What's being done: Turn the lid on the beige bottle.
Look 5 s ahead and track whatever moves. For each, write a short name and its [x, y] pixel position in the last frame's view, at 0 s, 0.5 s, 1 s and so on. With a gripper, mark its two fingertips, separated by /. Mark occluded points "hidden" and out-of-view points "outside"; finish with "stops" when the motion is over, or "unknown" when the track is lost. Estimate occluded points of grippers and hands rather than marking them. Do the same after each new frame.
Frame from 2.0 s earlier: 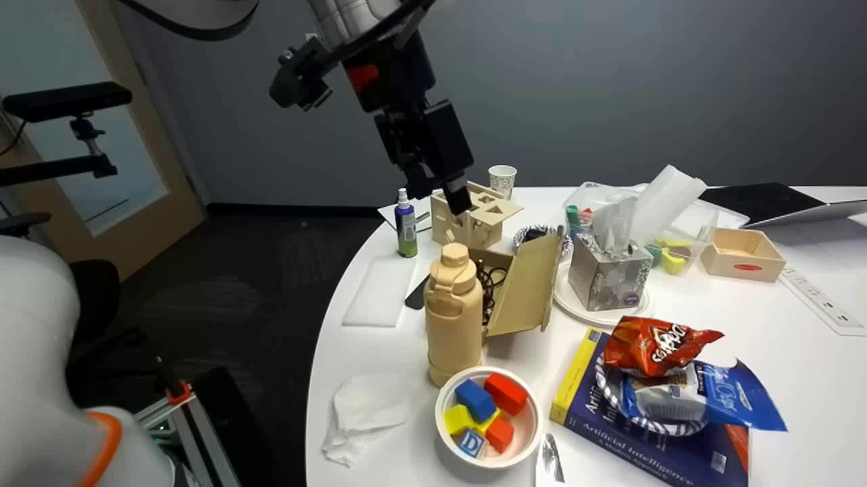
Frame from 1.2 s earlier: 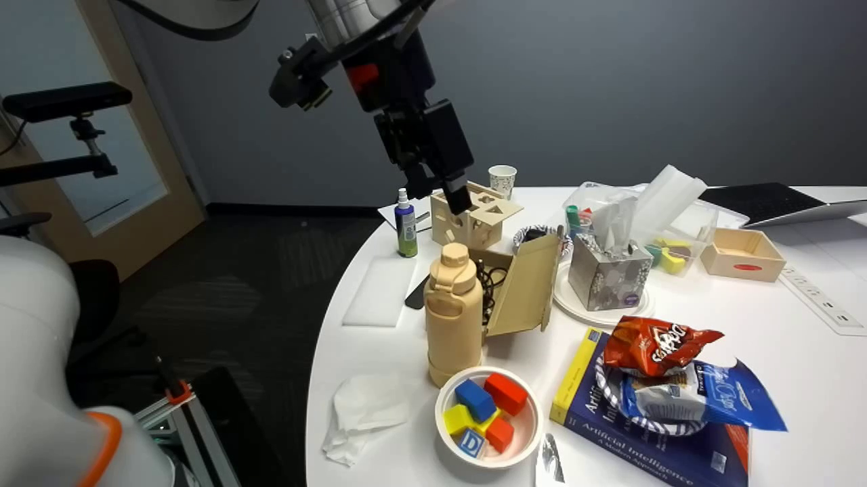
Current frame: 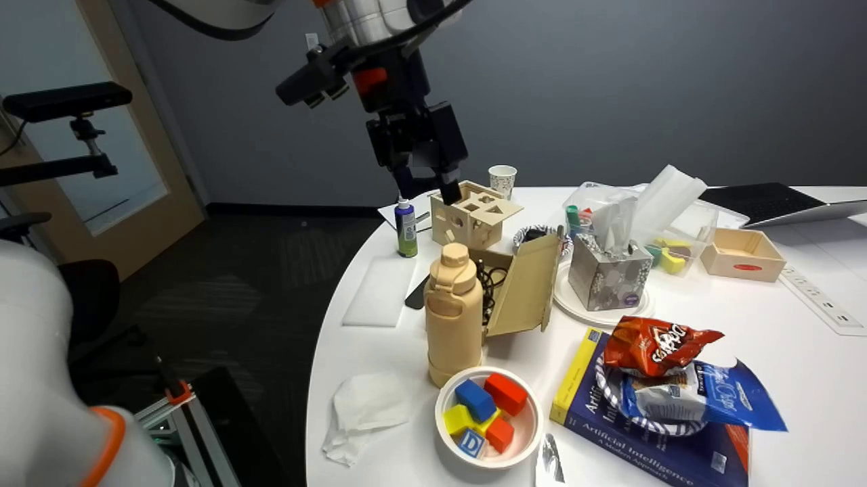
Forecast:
gripper: [455, 203]/[414, 198] [485, 199]/[435, 196] [495, 236]/[442, 229] [492, 248]/[438, 239] [485, 254]/[432, 244] [480, 260]/[427, 248] [466, 265]/[436, 257] [465, 265]/[439, 259] [469, 264]/[442, 259] [474, 261]/[445, 261] [479, 262]/[450, 263]

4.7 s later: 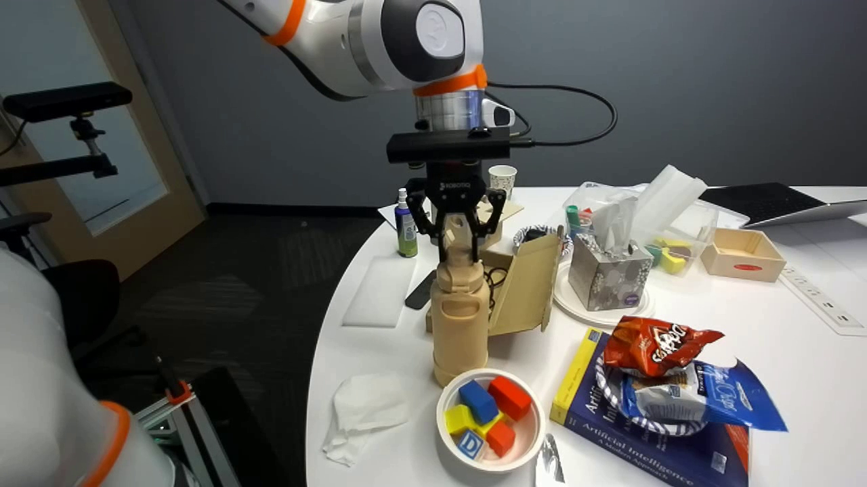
white bowl of colored blocks: [490, 421] [494, 427] [496, 431] stops
gripper: [476, 261]/[447, 262] [482, 261]/[453, 264] [495, 262]/[468, 270] [502, 263]/[477, 272] [499, 262]/[473, 269] [495, 259]/[467, 263] [491, 253]/[463, 252] [492, 246]/[467, 241] [488, 248]/[464, 242] [475, 256]/[452, 249] [465, 268]/[431, 257]

